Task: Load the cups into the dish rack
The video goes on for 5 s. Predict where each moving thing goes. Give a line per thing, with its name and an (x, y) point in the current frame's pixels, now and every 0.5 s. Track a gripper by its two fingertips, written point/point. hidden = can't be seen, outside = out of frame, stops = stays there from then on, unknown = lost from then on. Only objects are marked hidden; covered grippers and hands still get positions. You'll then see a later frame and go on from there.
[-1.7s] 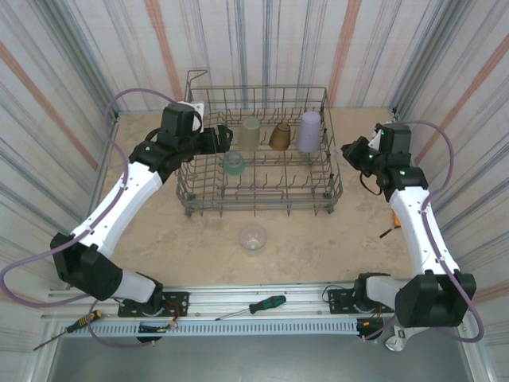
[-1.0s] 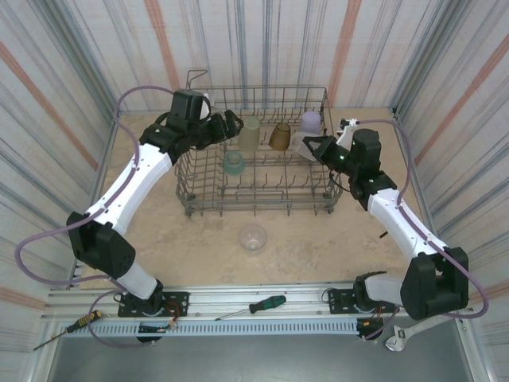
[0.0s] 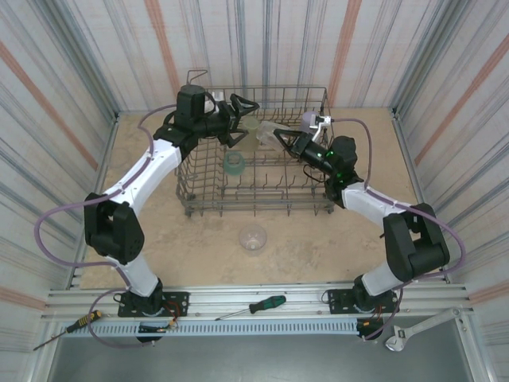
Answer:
small clear plastic cup: (270, 134) (262, 132) (257, 132) (257, 133) (259, 132) (263, 135) (266, 137) hidden hidden hidden hidden
robot's left gripper: (248, 131)/(257, 107) (252, 137)/(260, 111) (257, 133)/(262, 116) (256, 136)/(261, 120) (249, 129)/(258, 115) (248, 119)/(263, 112) (259, 129)/(276, 130) (265, 134)/(283, 139) (268, 139)/(285, 146) (266, 139)/(283, 146) (265, 144)/(281, 151)
robot's right gripper: (275, 131)/(275, 132) (268, 123)/(268, 123) (261, 126)/(261, 126) (266, 123)/(267, 129) (280, 128)/(288, 136) (299, 141)/(314, 151) (306, 149)/(323, 159) stops

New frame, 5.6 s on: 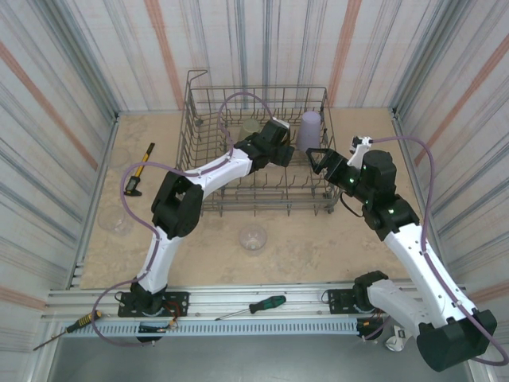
robot's left gripper: (263, 142)/(287, 152) (262, 124)/(289, 133) (251, 125)/(281, 135) (221, 142)/(253, 151) (209, 173)/(239, 177) (209, 199)/(238, 200) (213, 215)/(241, 218) (220, 229)/(243, 232) (230, 234)/(244, 236) (239, 235)/(240, 236) (245, 232)/(247, 232)
robot's right gripper: (309, 151)/(327, 162) (309, 156)/(328, 166) (311, 159)/(331, 170) (314, 161)/(334, 172) (317, 158)/(339, 171) (316, 159)/(339, 172) (317, 156)/(339, 169) (317, 157)/(339, 170) (315, 159)/(337, 172) (314, 161)/(336, 174) (314, 163)/(336, 176)

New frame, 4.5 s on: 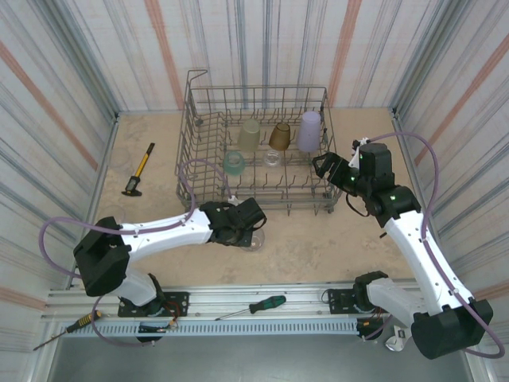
large clear plastic cup: (252, 240) (258, 236) (267, 224) (279, 209) (275, 182) (253, 155) (239, 140) (238, 140) (238, 138) stops
robot's left gripper: (239, 235)/(240, 236) (245, 232)/(247, 232) (256, 218)/(257, 219) (266, 204)/(268, 205) (264, 171)/(265, 171) (242, 139)/(243, 140) (225, 143)/(226, 143) (225, 141)/(226, 141) (223, 139)/(224, 139) (226, 137)/(227, 137) (229, 135)/(230, 135)
robot's right gripper: (314, 161)/(336, 174) (314, 163)/(336, 176) (316, 163)/(338, 176) (330, 163)/(351, 178) (332, 165)/(353, 180) (326, 163)/(343, 179) (294, 154)/(310, 169) (264, 140)/(275, 156) (252, 129)/(258, 148) (246, 122)/(249, 143) (245, 120)/(245, 136)

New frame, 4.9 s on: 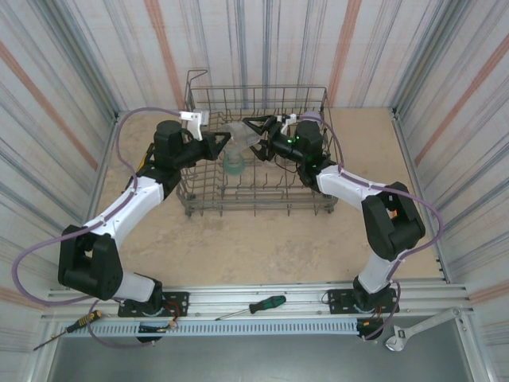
large clear plastic cup: (241, 136) (240, 135) (240, 131) (238, 129) (228, 141) (216, 158) (208, 169) (203, 176) (197, 182) (196, 185) (196, 187)
robot's left gripper: (229, 135)/(230, 135) (229, 134)/(230, 134) (220, 135)/(228, 135) (191, 126)/(214, 127) (155, 128)/(183, 120) (139, 132)/(162, 118) (145, 131)/(166, 117) (148, 134)/(168, 119) stops
robot's right gripper: (244, 121)/(245, 139) (246, 118)/(245, 135) (244, 113)/(243, 129) (243, 108)/(246, 123) (228, 123)/(237, 134) (207, 147)/(220, 147) (200, 161)/(213, 153) (196, 180)/(207, 168) (188, 189)/(197, 173) (186, 191)/(194, 175) (186, 191)/(197, 170)

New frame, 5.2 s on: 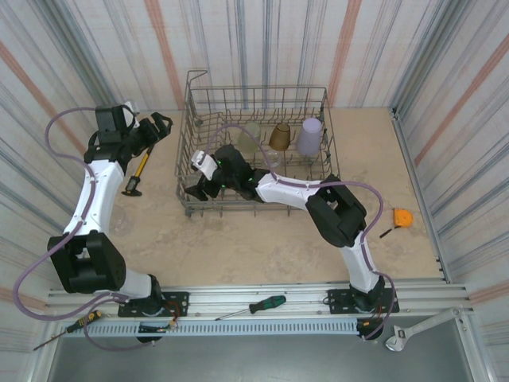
clear plastic cup: (115, 220) (115, 220) (115, 220) (115, 220) (115, 220) (115, 220) (115, 220) (116, 220) (117, 220) (123, 218) (137, 210)
robot's left gripper: (150, 137)/(170, 122) (149, 137)/(170, 122) (147, 138)/(167, 122) (139, 145)/(161, 127) (127, 150)/(151, 133) (116, 174)/(140, 155) (113, 192)/(137, 172) (115, 207)/(137, 187) (119, 218)/(133, 203) (128, 210)/(129, 210) (144, 199)/(144, 199)
robot's right gripper: (186, 191)/(198, 168) (189, 184)/(203, 160) (195, 180)/(212, 157) (210, 172)/(232, 153) (223, 172)/(249, 158) (236, 170)/(265, 160) (242, 175)/(270, 166) (245, 175)/(273, 166) (246, 175)/(275, 167) (245, 172)/(274, 165) (248, 171)/(277, 164)

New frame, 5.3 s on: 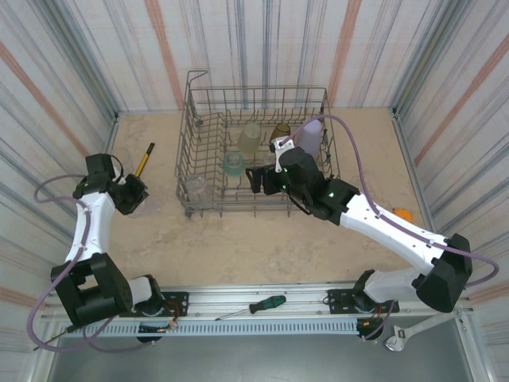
clear plastic cup: (145, 206) (146, 179) (147, 153) (148, 126) (164, 121) (179, 117) (195, 112) (213, 116) (218, 118) (223, 120) (224, 121)
robot's left gripper: (146, 195)/(146, 194) (139, 173)/(140, 172) (140, 147)/(140, 147) (143, 121)/(143, 120) (148, 107)/(148, 107) (178, 107)/(179, 106) (187, 109)/(187, 109) (205, 114)/(205, 114) (212, 117)/(213, 117) (216, 119)/(216, 119) (217, 119)/(217, 118)
robot's right gripper: (248, 171)/(276, 164) (245, 175)/(273, 168) (239, 176)/(267, 169) (236, 177)/(263, 171) (234, 173)/(261, 170) (239, 155)/(261, 160) (238, 138)/(256, 146) (238, 125)/(252, 136) (234, 120)/(244, 134) (232, 114)/(240, 129) (231, 113)/(236, 126)

